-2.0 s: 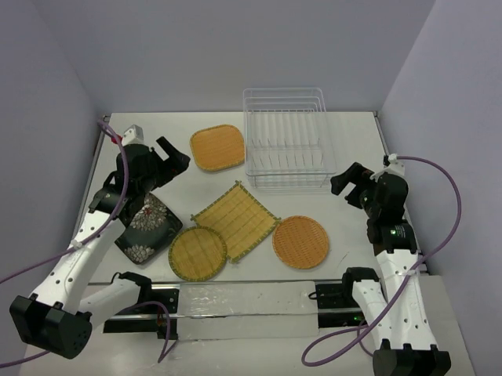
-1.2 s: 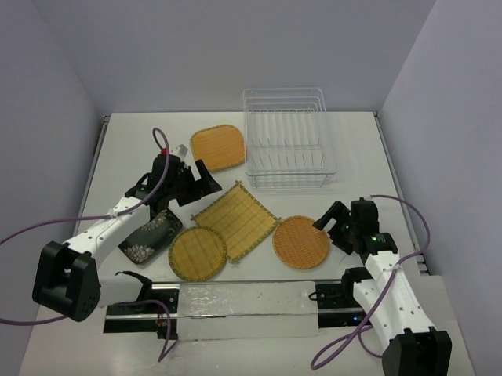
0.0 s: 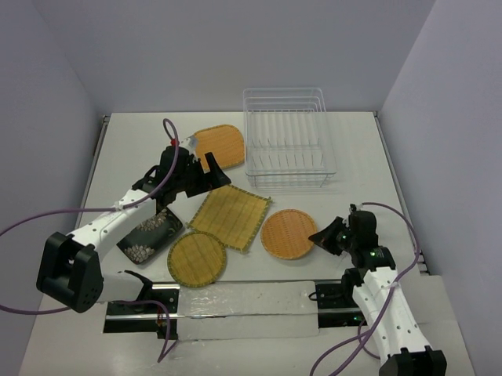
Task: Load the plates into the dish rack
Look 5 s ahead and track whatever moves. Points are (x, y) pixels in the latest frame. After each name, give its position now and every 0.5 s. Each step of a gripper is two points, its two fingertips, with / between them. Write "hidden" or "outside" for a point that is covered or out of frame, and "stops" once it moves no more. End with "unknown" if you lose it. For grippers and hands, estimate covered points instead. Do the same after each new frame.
round orange wicker plate: (289, 233) (283, 230) (273, 218) (269, 199) (263, 150) (244, 119) (243, 134) (247, 136) (250, 143) (252, 146) (256, 150)
robot's left gripper: (209, 188)/(230, 181) (209, 187)/(230, 181) (234, 198)/(250, 200) (252, 201)/(252, 201) (243, 154)/(244, 154) (231, 124)/(231, 124) (233, 136)/(233, 136) (237, 136)/(237, 136) (242, 145)/(243, 145) (244, 147)/(245, 147) (242, 153)/(259, 152)
robot's right gripper: (311, 239)/(311, 239) (305, 230)/(305, 230) (298, 217)/(298, 217) (297, 201)/(297, 201) (300, 178)/(312, 181) (334, 168)/(356, 181) (340, 176)/(363, 191) stops

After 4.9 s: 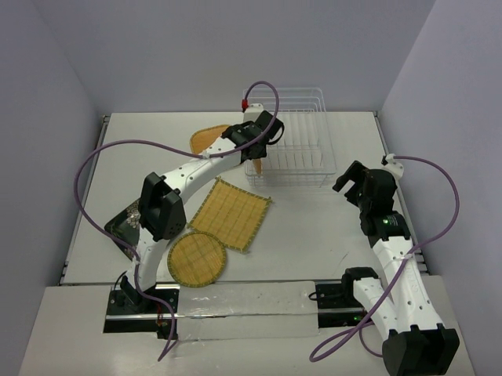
rounded-square orange wicker plate: (217, 147) (217, 147) (217, 147) (217, 147) (217, 147) (217, 147) (218, 147) (219, 147) (221, 102) (250, 98) (266, 135)
robot's left gripper: (244, 151)/(255, 151) (237, 151)/(263, 151) (204, 113)/(232, 109) (182, 142)/(201, 133) (187, 162)/(202, 150) (193, 158)/(206, 145) (199, 156)/(209, 143) (205, 155)/(205, 154) (180, 119)/(181, 118) (243, 90)/(245, 90) (261, 126)/(263, 126)

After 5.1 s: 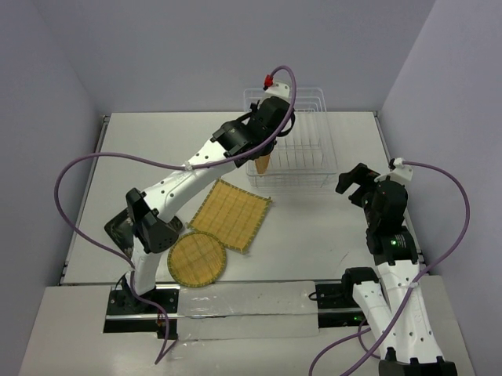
robot's left gripper: (261, 126)/(263, 126) (258, 129)/(260, 129) (256, 129)/(258, 129) (253, 132)/(255, 132) (257, 138)/(259, 138) (255, 137)/(267, 138) (250, 121)/(271, 122) (198, 142)/(227, 140) (197, 194)/(218, 192) (201, 204)/(219, 200) (206, 199)/(223, 196)
robot's right gripper: (342, 174)/(366, 186) (341, 175)/(365, 186) (340, 176)/(364, 188) (340, 176)/(365, 188) (340, 177)/(365, 189) (340, 177)/(365, 189) (340, 177)/(364, 189) (335, 177)/(359, 188) (319, 187)/(341, 193) (301, 205)/(322, 208) (288, 218)/(308, 220)

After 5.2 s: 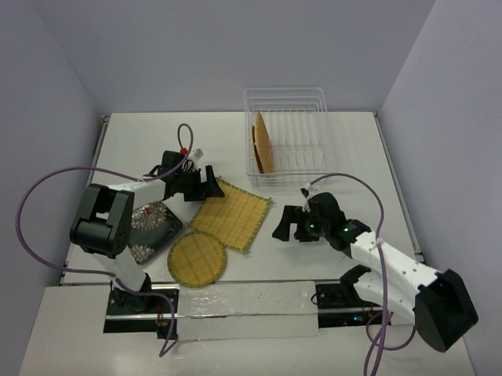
square yellow bamboo plate: (230, 215) (231, 215) (231, 217) (232, 216) (231, 209) (219, 201) (204, 199) (213, 206) (220, 210) (233, 212) (227, 202)
round yellow bamboo plate: (197, 259) (197, 259) (197, 261) (200, 268) (203, 268) (204, 268) (202, 269) stops
robot's left gripper: (206, 199)/(224, 195) (209, 198)/(226, 193) (208, 202)/(224, 198) (209, 211)/(222, 208) (221, 211)/(229, 209) (209, 188)/(219, 186) (191, 189)/(202, 184) (198, 201)/(208, 196) (200, 202)/(213, 196) (211, 200)/(211, 200) (209, 193)/(209, 193)
robot's right gripper: (273, 233)/(294, 234) (248, 226)/(269, 227) (243, 219)/(263, 223) (244, 211)/(263, 218) (242, 209)/(260, 216) (255, 202)/(275, 207) (268, 194)/(290, 198) (264, 203)/(287, 206) (262, 204)/(285, 206) (255, 210)/(277, 211) (257, 206)/(278, 206)

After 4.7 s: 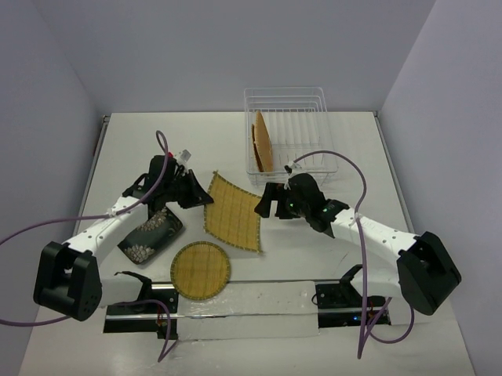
square yellow bamboo plate: (233, 213) (221, 192) (211, 173) (205, 132) (246, 111) (269, 112) (265, 124) (263, 129) (266, 132) (267, 134) (267, 138)
robot's left gripper: (212, 200)/(212, 200) (203, 179)/(203, 179) (189, 157)/(189, 157) (185, 120)/(185, 120) (234, 87)/(234, 87) (262, 97)/(262, 97) (257, 104)/(257, 104) (257, 111)/(257, 111) (261, 116)/(261, 116) (261, 120)/(261, 120) (261, 122)/(261, 122)
robot's right gripper: (256, 209)/(277, 209) (263, 197)/(285, 198) (268, 195)/(290, 195) (285, 189)/(309, 193) (328, 176)/(351, 188) (333, 180)/(356, 193) (332, 185)/(355, 198) (331, 186)/(354, 199) stops

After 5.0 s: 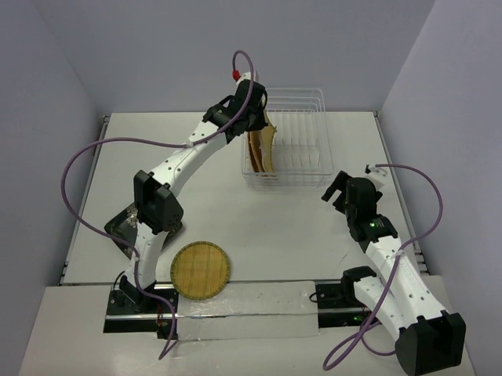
round yellow bamboo plate: (200, 270) (200, 270) (200, 270) (200, 270) (200, 270) (200, 270) (197, 271) (195, 271) (218, 254) (232, 232) (235, 212)
robot's left gripper: (261, 122)/(261, 122) (260, 123)/(269, 121) (252, 116)/(274, 114) (209, 125)/(238, 118) (179, 225)/(201, 207) (173, 242)/(191, 221) (172, 240)/(190, 219) (172, 239)/(189, 218) (182, 233)/(202, 216) (200, 234)/(219, 222) (224, 219)/(224, 219)
robot's right gripper: (329, 189)/(352, 202) (329, 191)/(352, 204) (326, 191)/(349, 203) (293, 201)/(316, 201) (245, 248)/(261, 236) (219, 270)/(230, 258) (211, 266)/(219, 259) (216, 261)/(217, 261) (241, 245)/(242, 245) (257, 229)/(257, 229) (260, 220)/(262, 220)

